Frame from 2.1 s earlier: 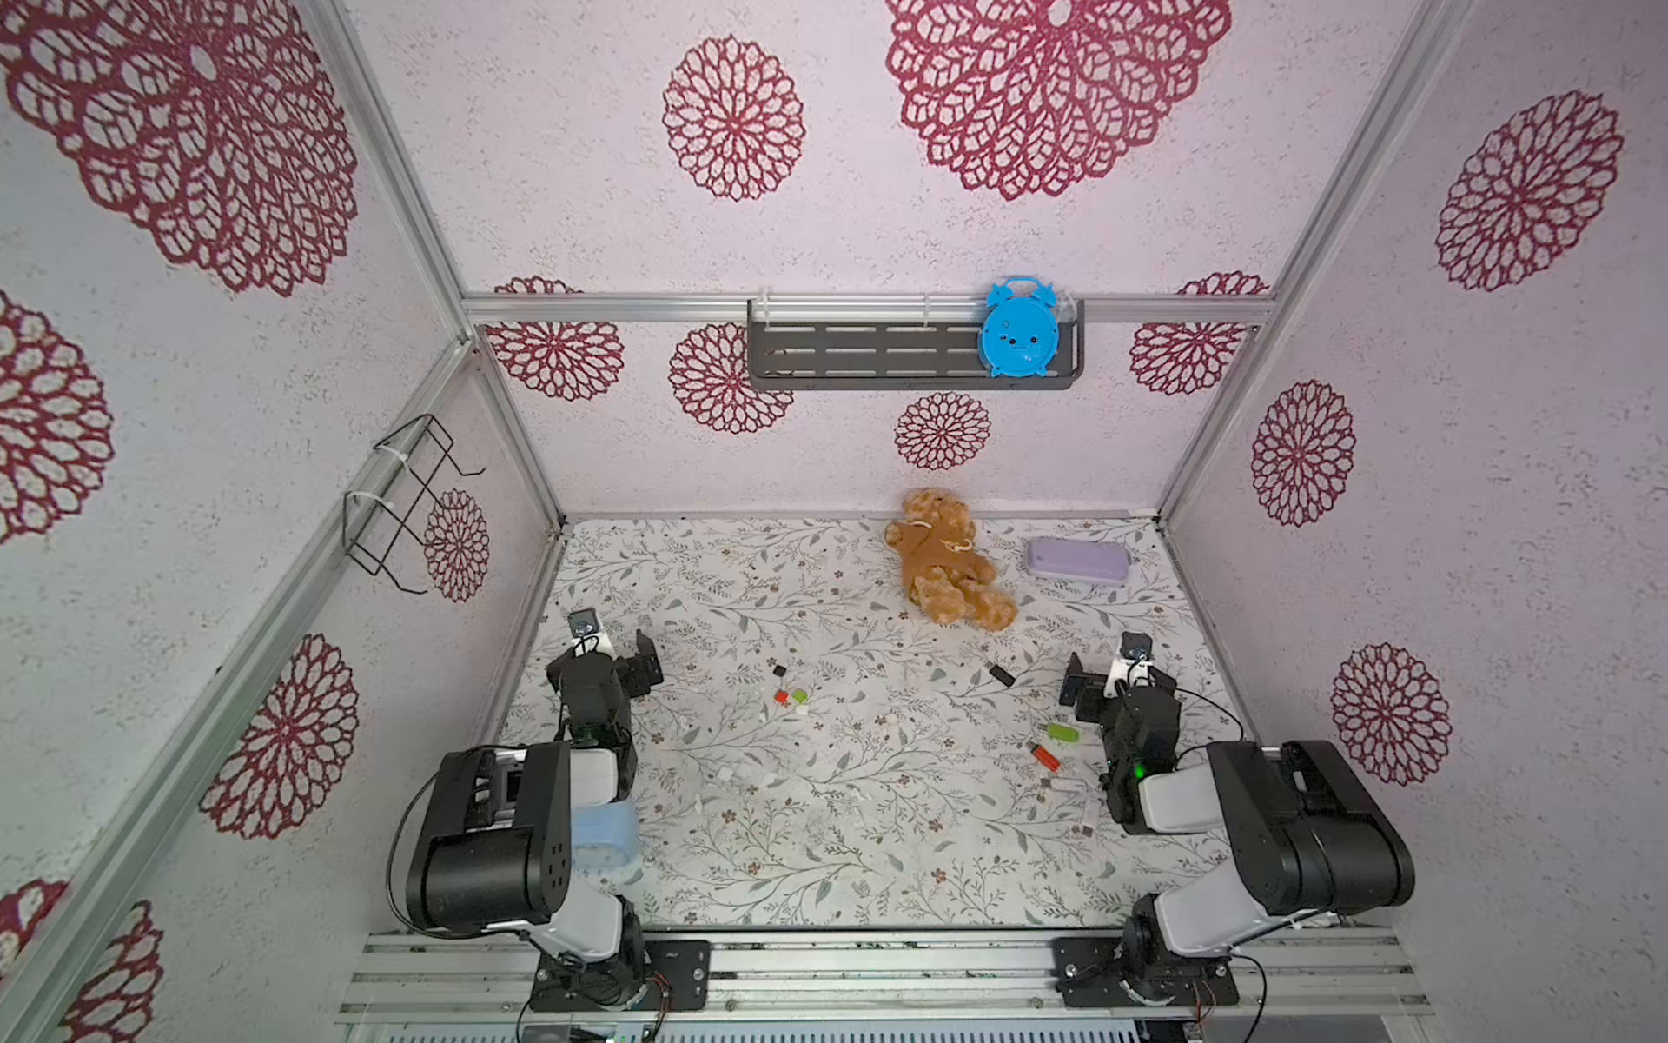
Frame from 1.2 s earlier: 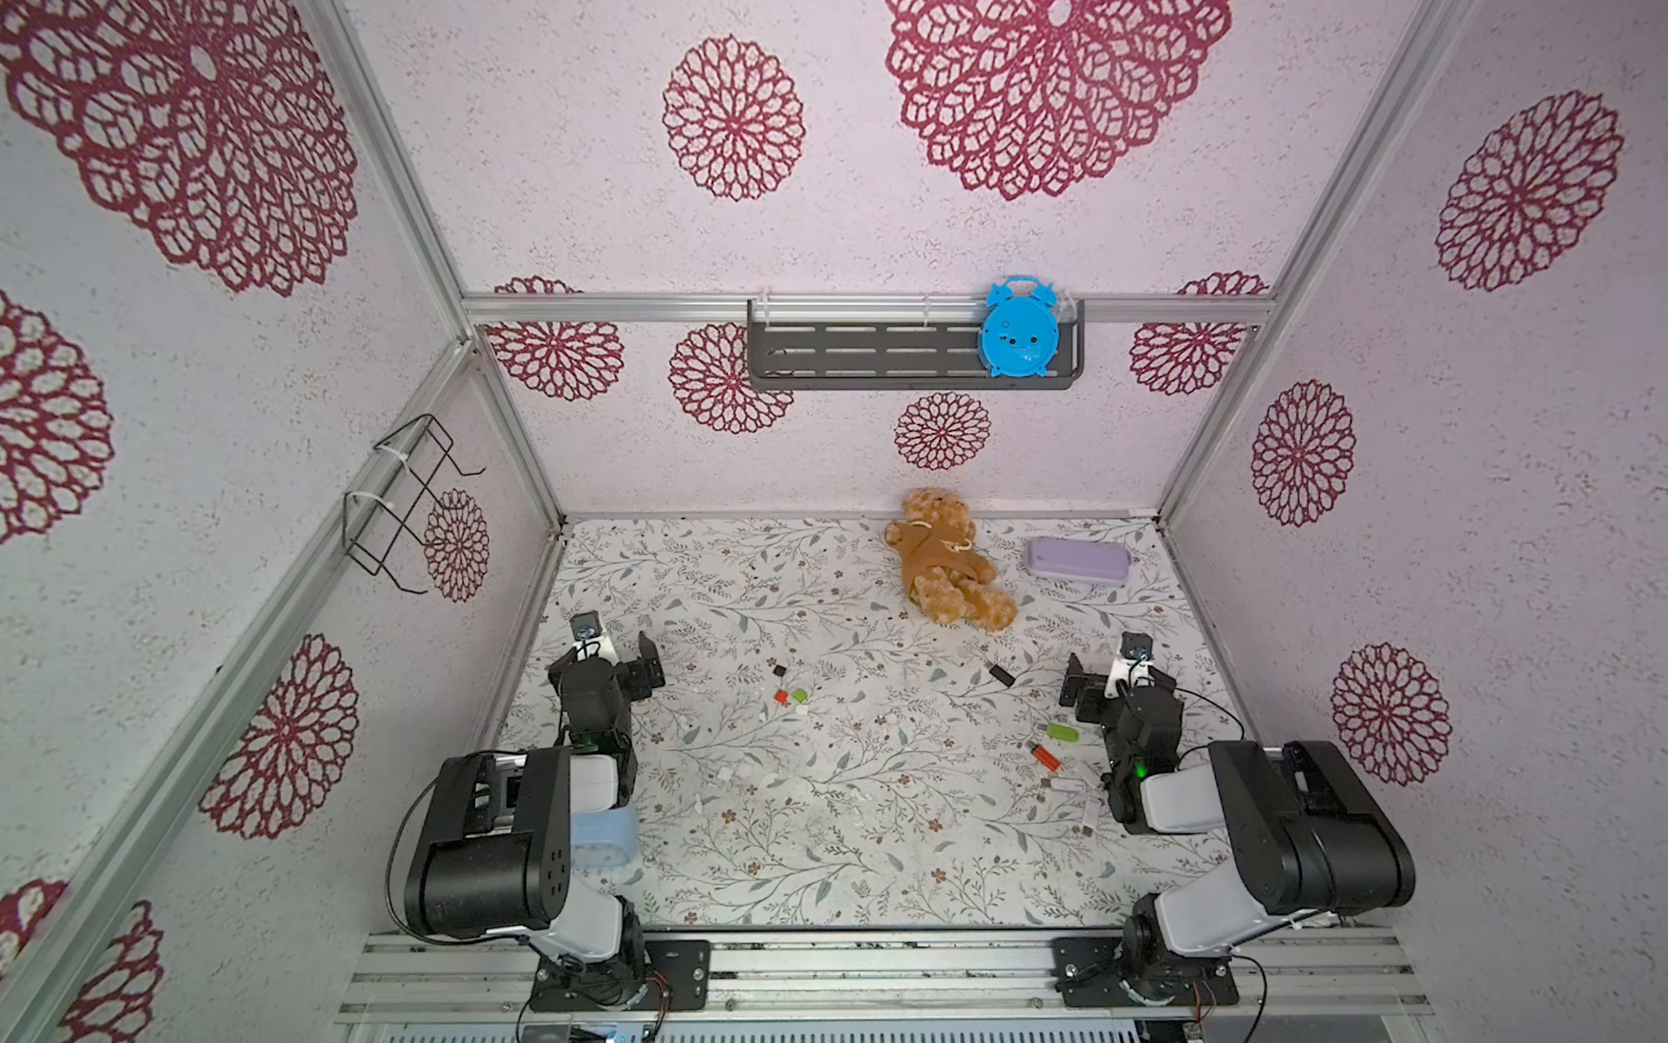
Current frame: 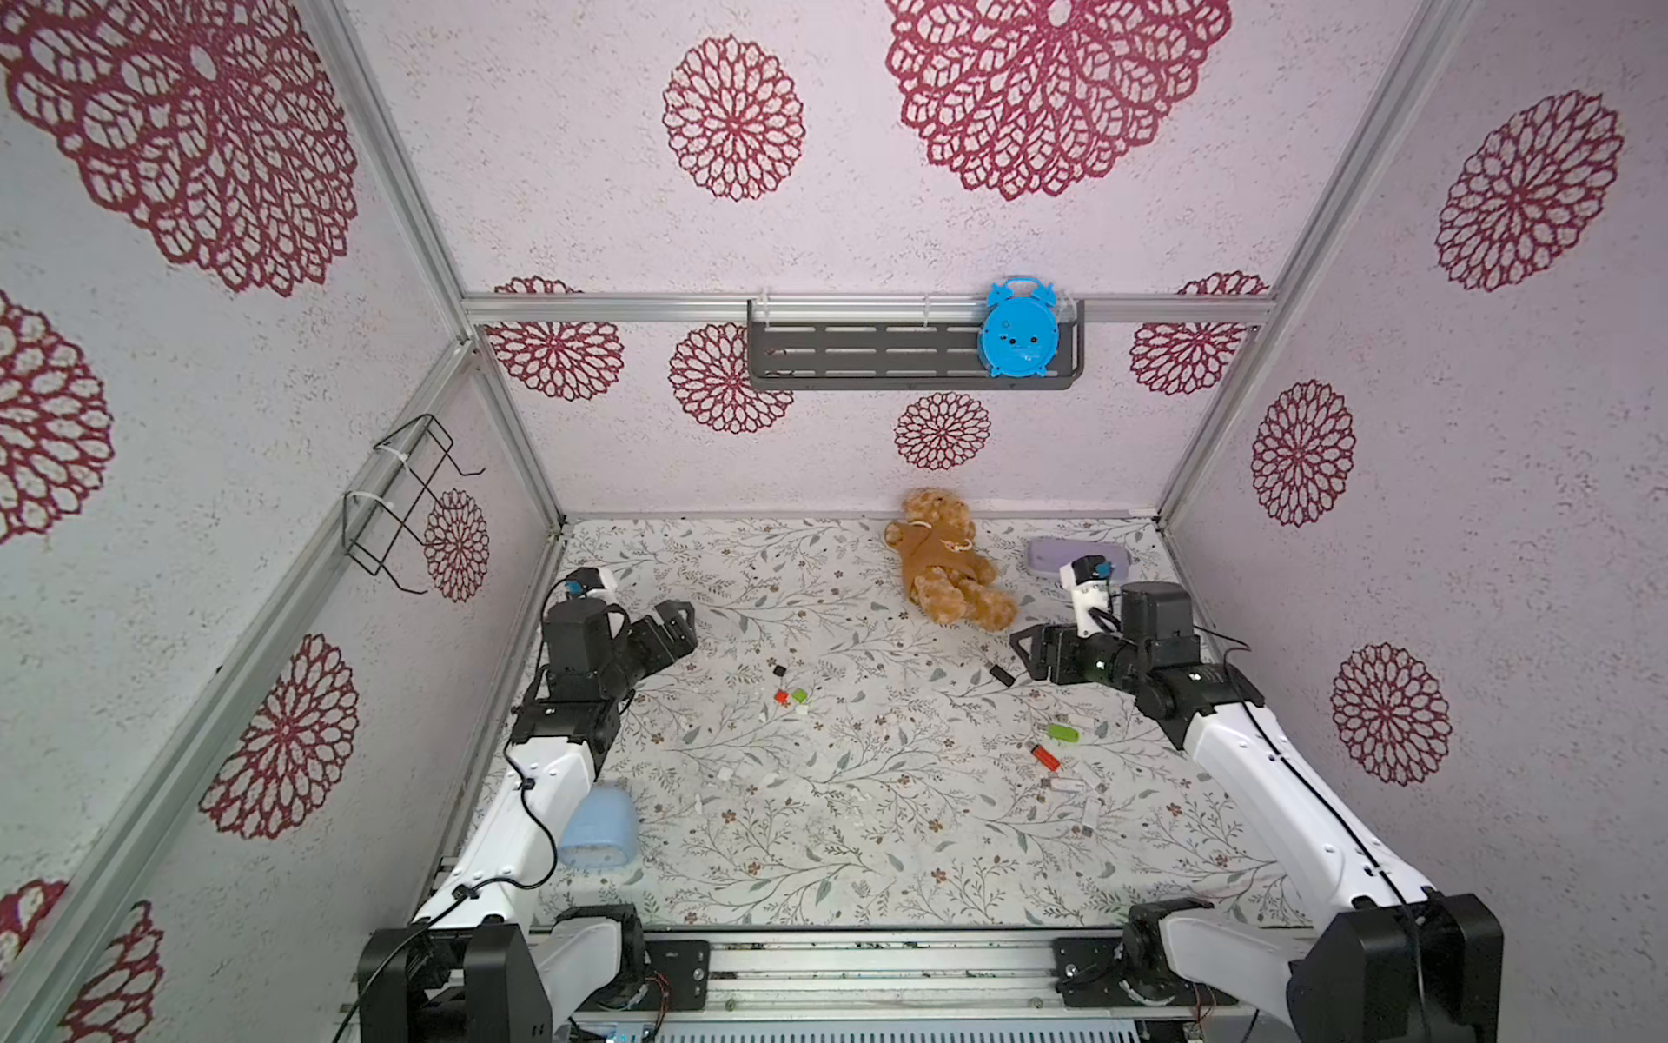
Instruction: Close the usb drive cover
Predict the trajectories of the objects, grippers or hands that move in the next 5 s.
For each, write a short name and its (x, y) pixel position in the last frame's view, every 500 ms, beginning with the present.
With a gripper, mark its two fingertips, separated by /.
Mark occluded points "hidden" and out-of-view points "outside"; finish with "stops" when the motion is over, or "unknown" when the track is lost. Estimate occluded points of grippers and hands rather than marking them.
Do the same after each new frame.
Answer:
robot's left gripper: (639, 635)/(692, 608) (668, 661)/(721, 635) (644, 666)/(699, 637) (638, 671)/(695, 642) (637, 672)/(694, 644) (638, 674)/(696, 646) (640, 675)/(698, 647) (650, 673)/(705, 645) (657, 675)/(710, 645) (668, 669)/(721, 641) (678, 670)/(731, 645)
robot's right gripper: (1011, 641)/(1054, 638) (932, 681)/(965, 659) (822, 686)/(848, 666) (790, 690)/(809, 676) (792, 694)/(810, 681) (792, 695)/(806, 685) (802, 694)/(811, 687) (875, 721)/(883, 715) (875, 770)/(881, 762) (883, 792)/(903, 770) (887, 780)/(920, 776)

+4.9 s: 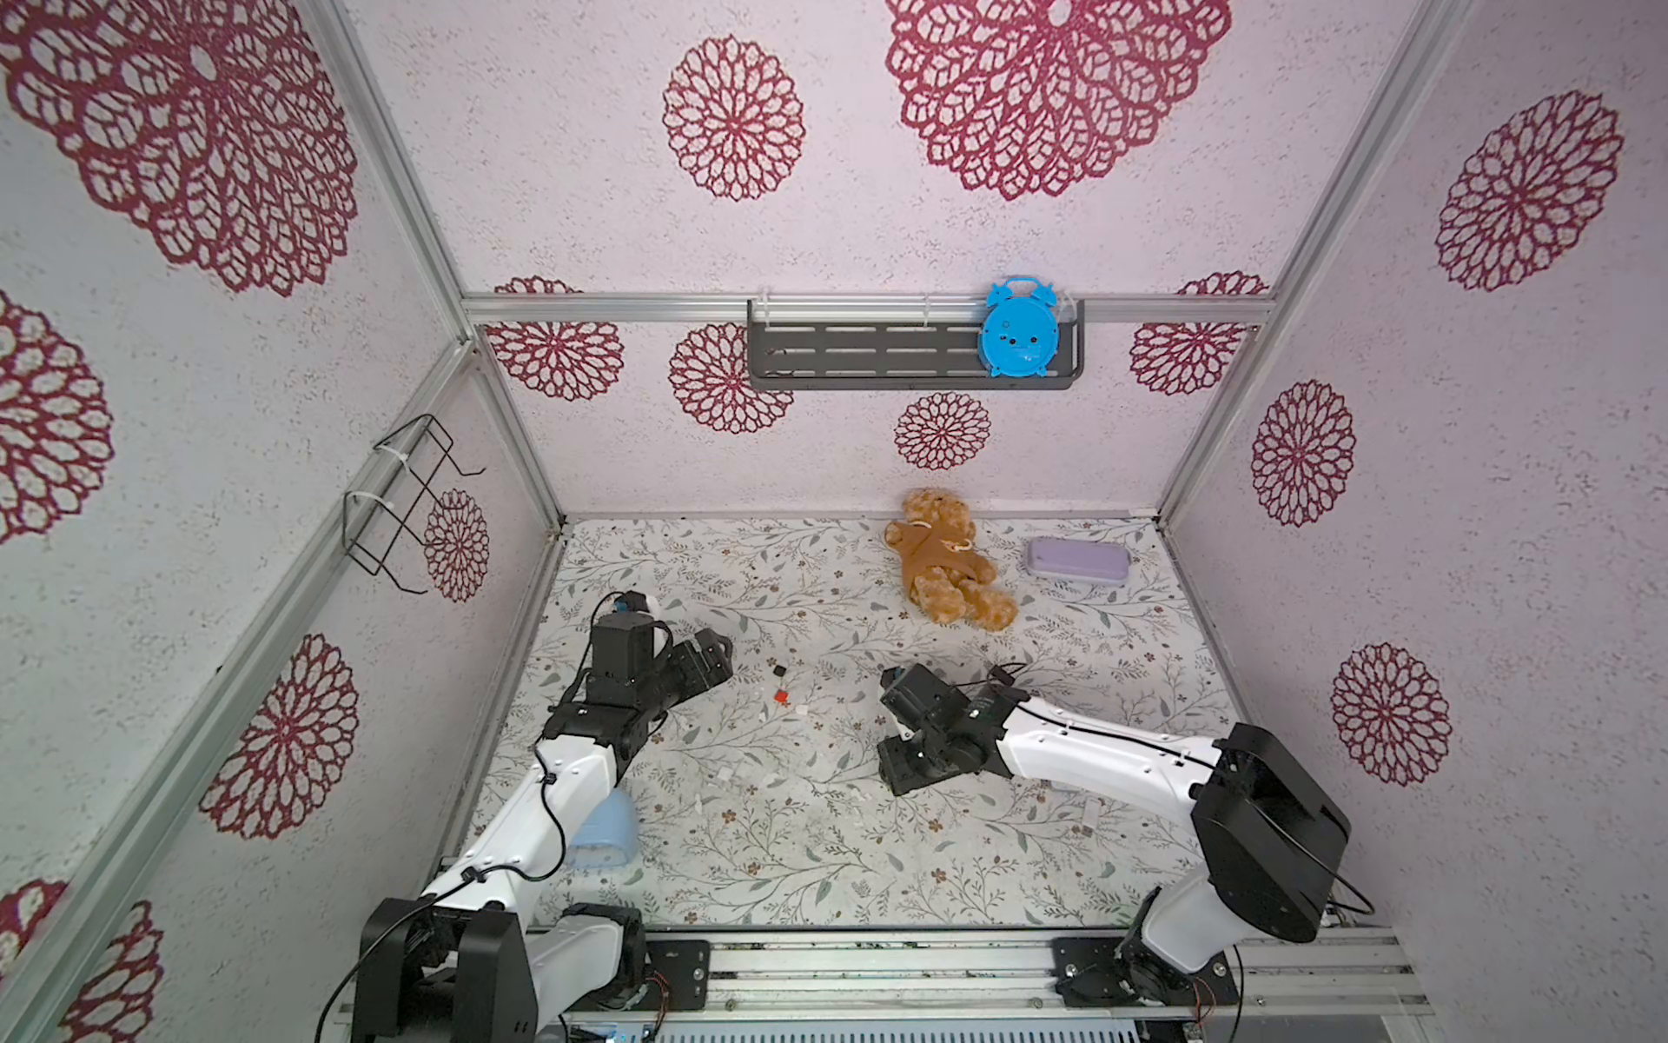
robot's right gripper: (884, 773)/(915, 763) (882, 783)/(913, 784) (865, 775)/(892, 775) (860, 775)/(888, 763) (874, 788)/(898, 768) (879, 794)/(897, 778) (882, 793)/(895, 782) (881, 790)/(892, 781) (881, 788)/(890, 780) (872, 764)/(877, 752) (876, 801)/(879, 789)

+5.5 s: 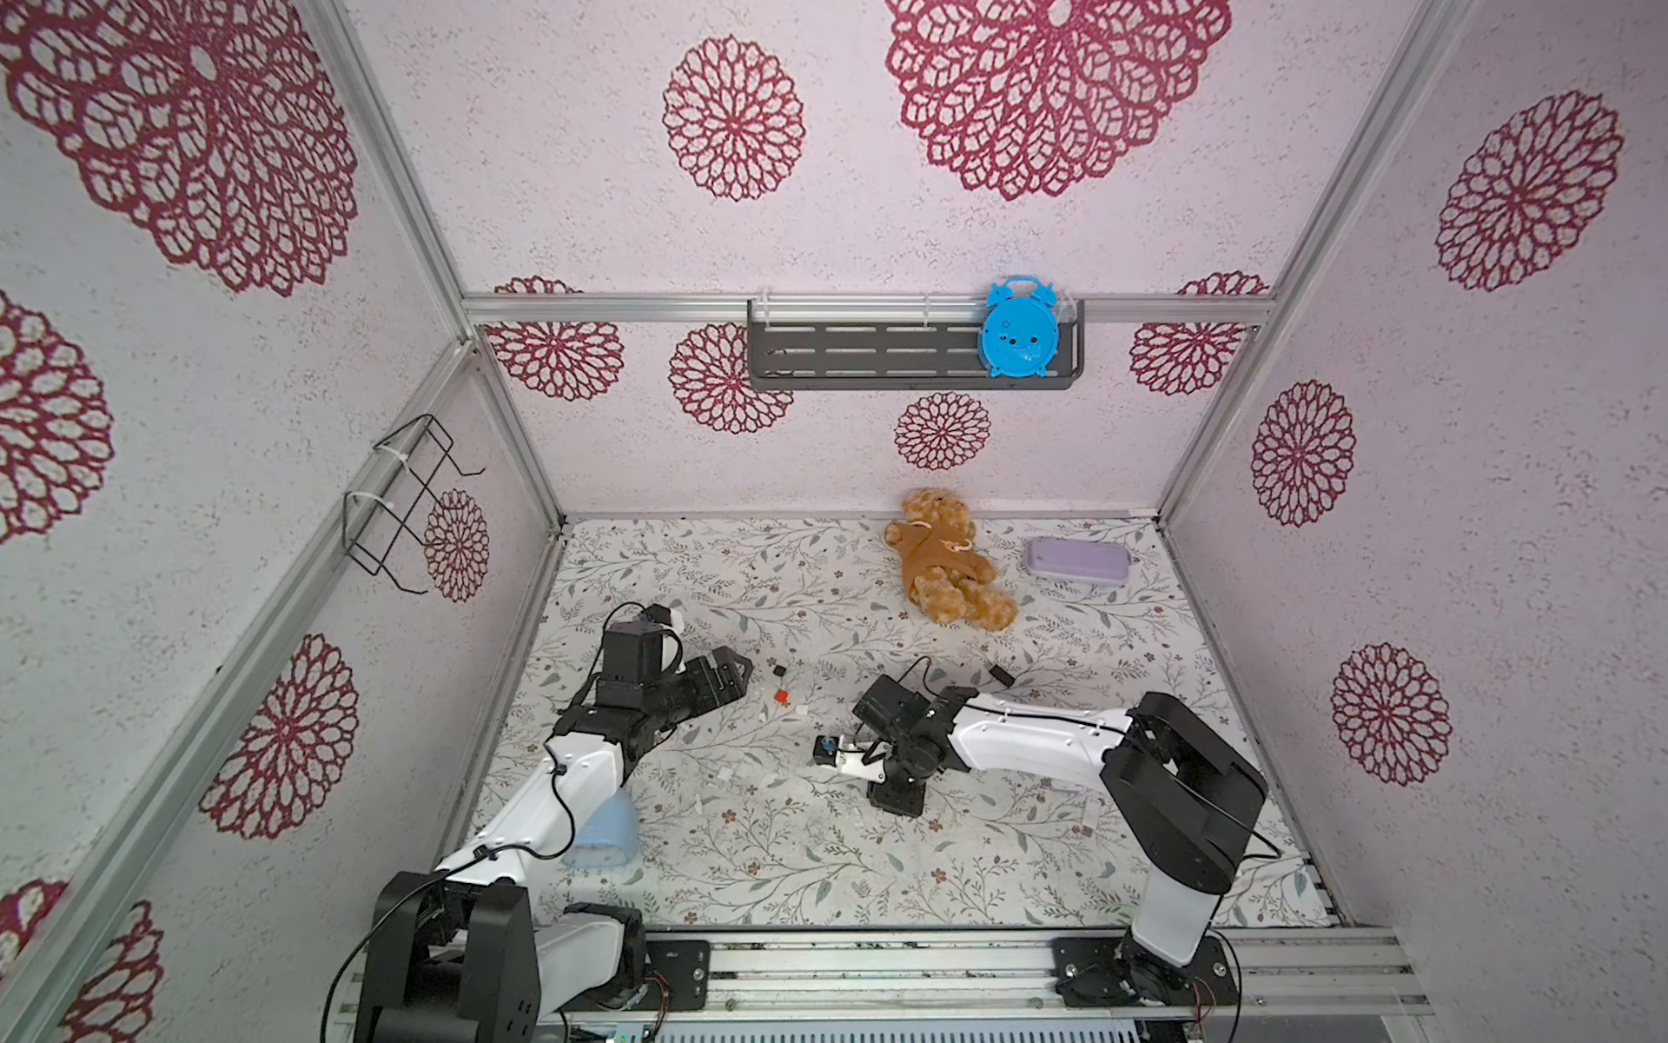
robot's left gripper: (701, 689)/(752, 666) (707, 689)/(757, 667) (791, 691)/(820, 679) (846, 685)/(865, 679) (866, 687)/(879, 683) (874, 689)/(879, 687) (877, 687)/(881, 685) (875, 686)/(878, 685) (856, 659)/(859, 658) stops
robot's right gripper: (878, 804)/(881, 787) (877, 797)/(879, 785) (885, 717)/(889, 706) (881, 704)/(885, 692) (876, 694)/(880, 683) (877, 699)/(882, 687) (877, 694)/(881, 683) (886, 697)/(898, 675) (1068, 661)/(1100, 664) (1056, 706)/(1085, 716) (1043, 716)/(1072, 724)

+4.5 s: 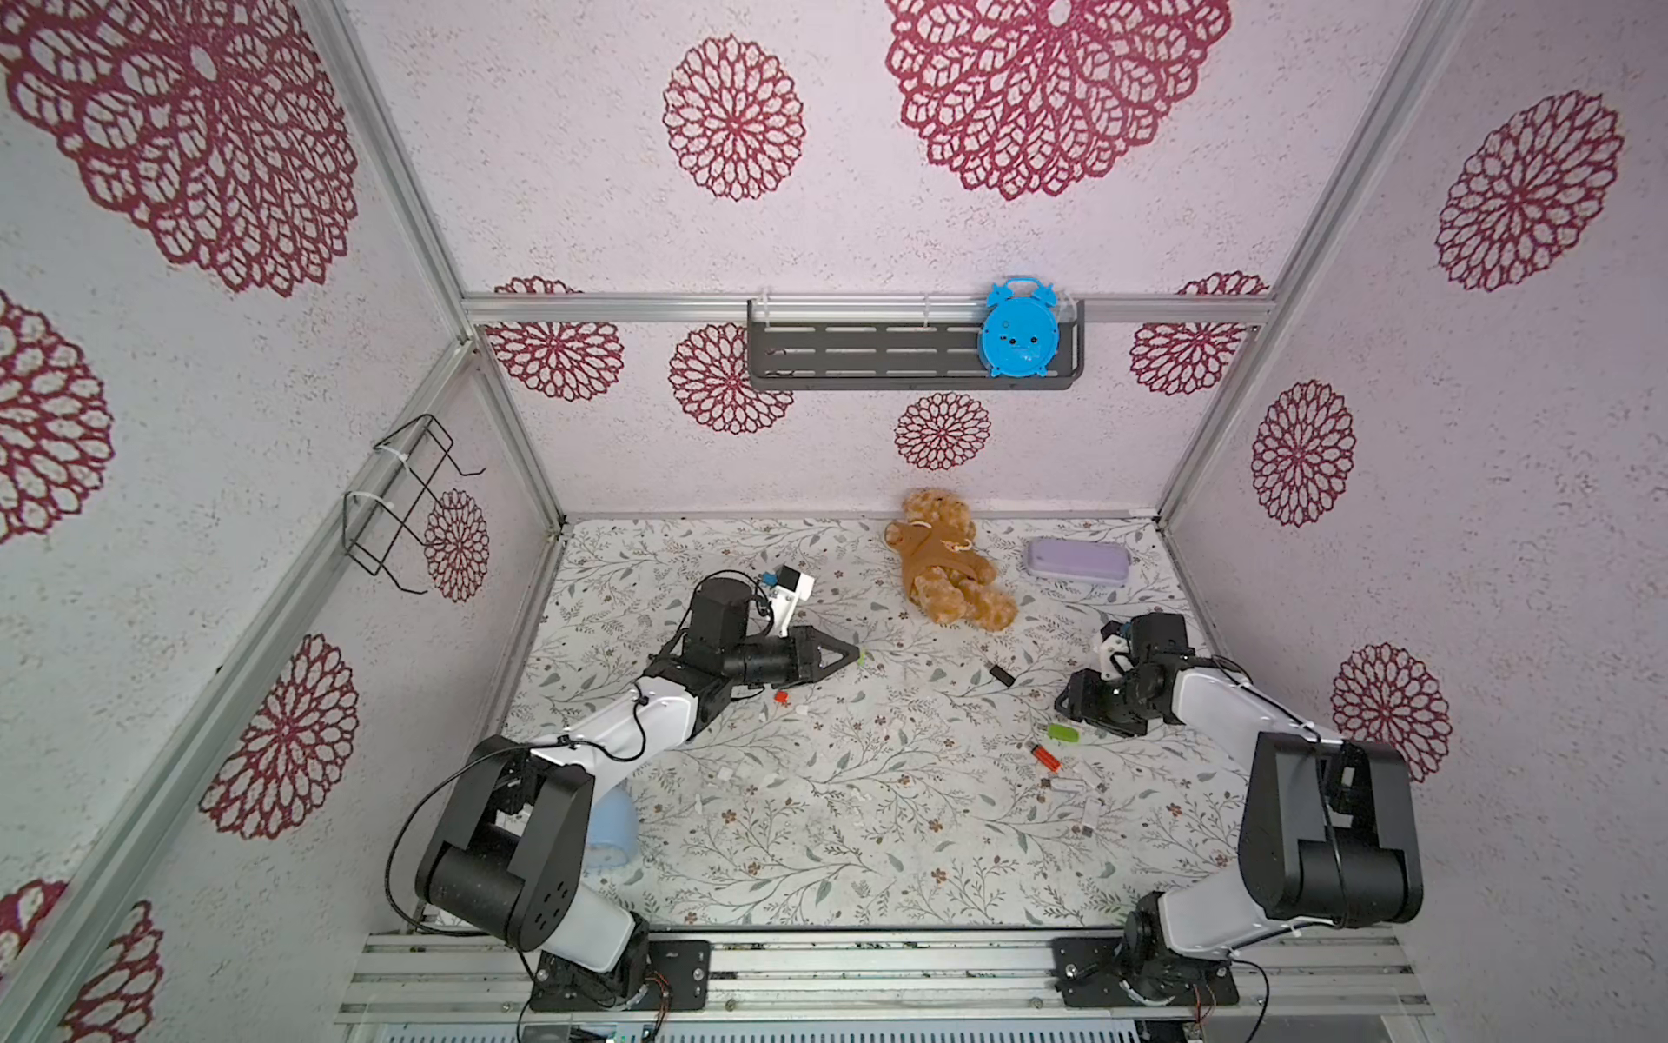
robot's right gripper: (1056, 706)/(1084, 715) (1042, 717)/(1071, 725) (1037, 726)/(1066, 731) (1044, 705)/(1074, 707) (1042, 719)/(1072, 721) (1038, 728)/(1068, 729) (1050, 740)/(1072, 739) (1048, 740)/(1062, 739) (1004, 711)/(1015, 707) (957, 748)/(968, 741) (955, 756)/(969, 748)

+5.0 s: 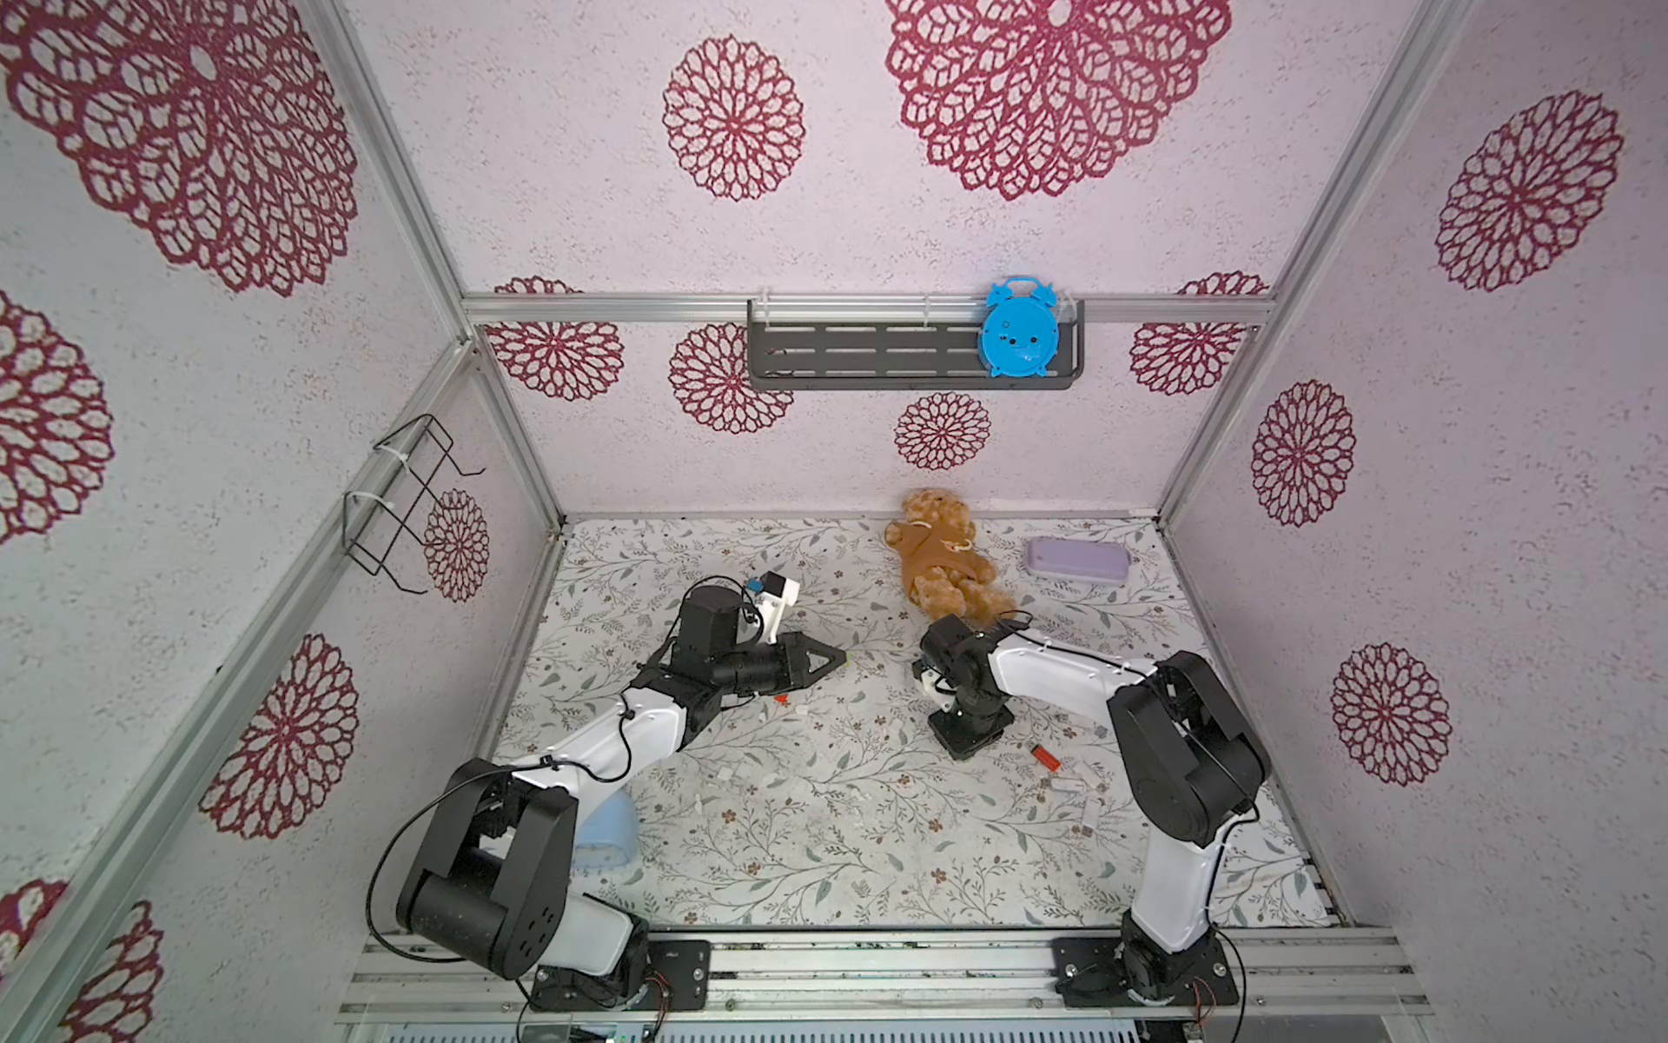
robot's left gripper: (839, 658)/(843, 657) (841, 660)/(845, 658) (859, 658)/(862, 657) (869, 670)/(872, 669) stops
robot's right gripper: (956, 756)/(969, 748) (952, 747)/(961, 741) (914, 723)/(922, 712) (911, 705)/(917, 694) (897, 702)/(904, 690) stops

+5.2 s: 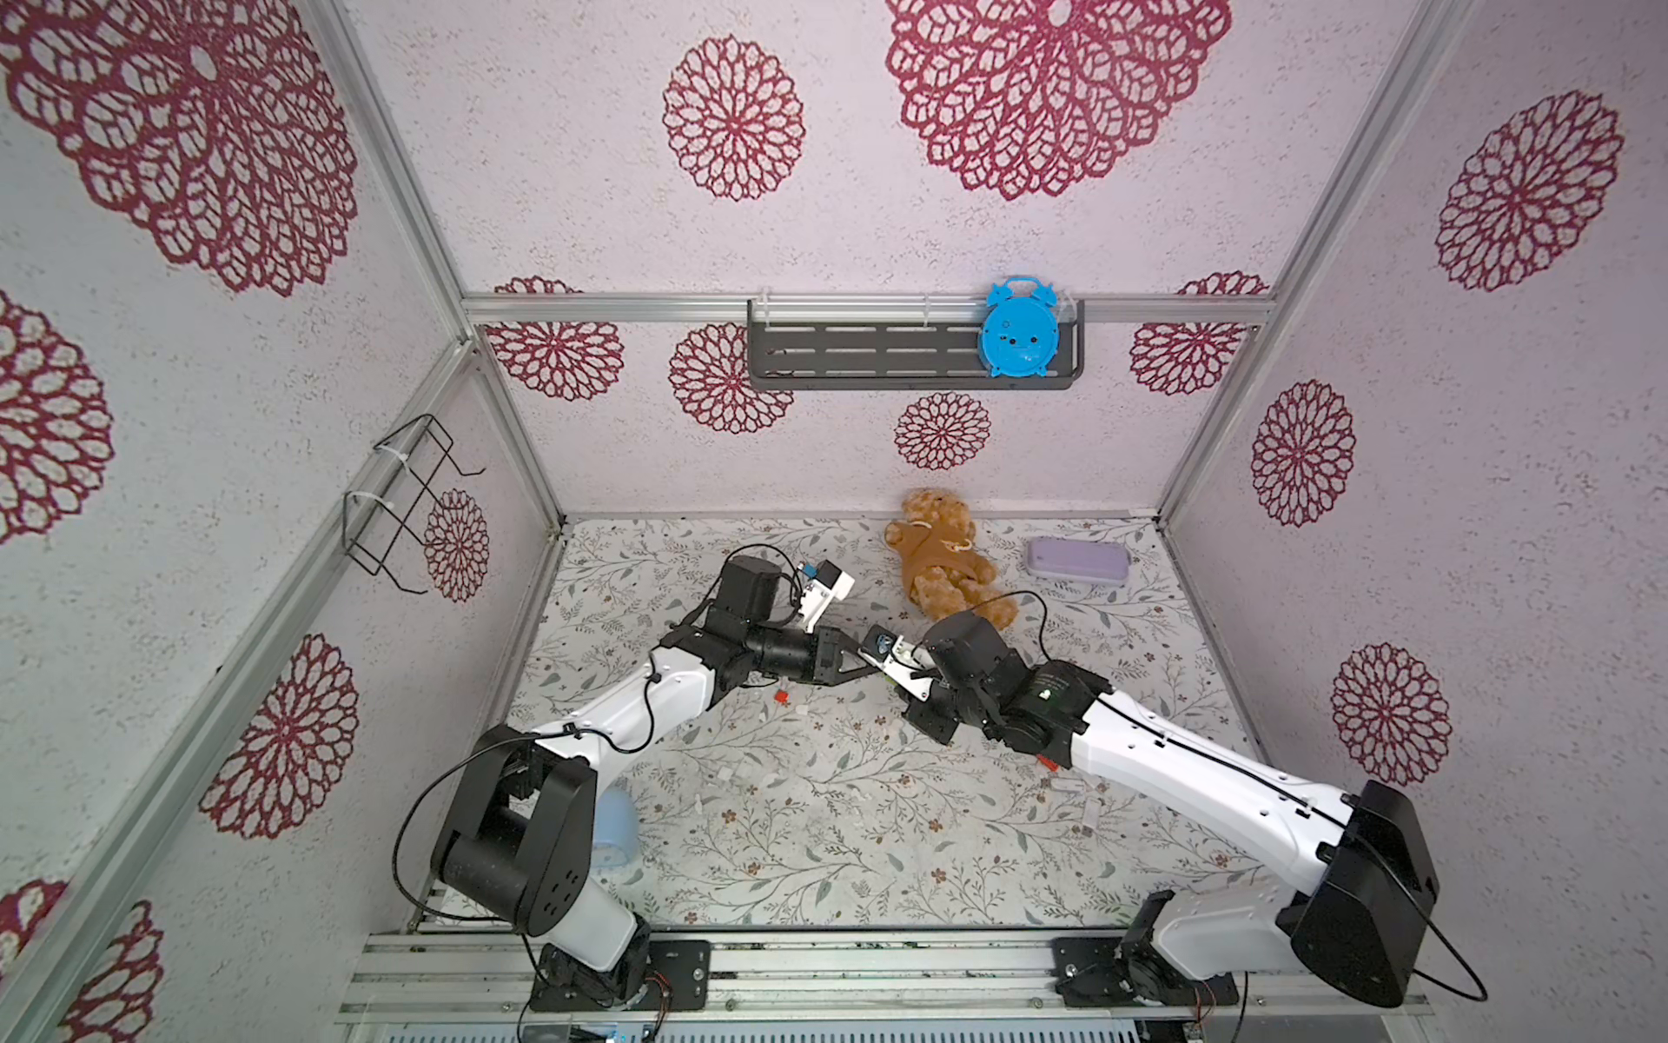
green usb cap: hidden hidden hidden (886, 657) (923, 673) hidden hidden hidden (946, 694) hidden hidden
green usb drive: hidden hidden hidden (897, 668) (930, 681) hidden hidden hidden (946, 701) hidden hidden
robot's left gripper: (879, 667)/(883, 667) (877, 667)/(881, 667) (876, 664)/(879, 664) (861, 656)/(874, 655) (793, 640)/(826, 638) (746, 628)/(791, 625) (741, 626)/(788, 622) (732, 628)/(782, 623) (717, 631)/(777, 624) stops
robot's right gripper: (898, 690)/(905, 678) (893, 686)/(899, 674) (889, 681)/(895, 669) (886, 668)/(892, 657) (955, 701)/(964, 696) (949, 710)/(959, 706) (939, 703)/(959, 698) (892, 677)/(912, 670) (871, 709)/(888, 702) (880, 722)/(897, 715) (888, 737)/(906, 729)

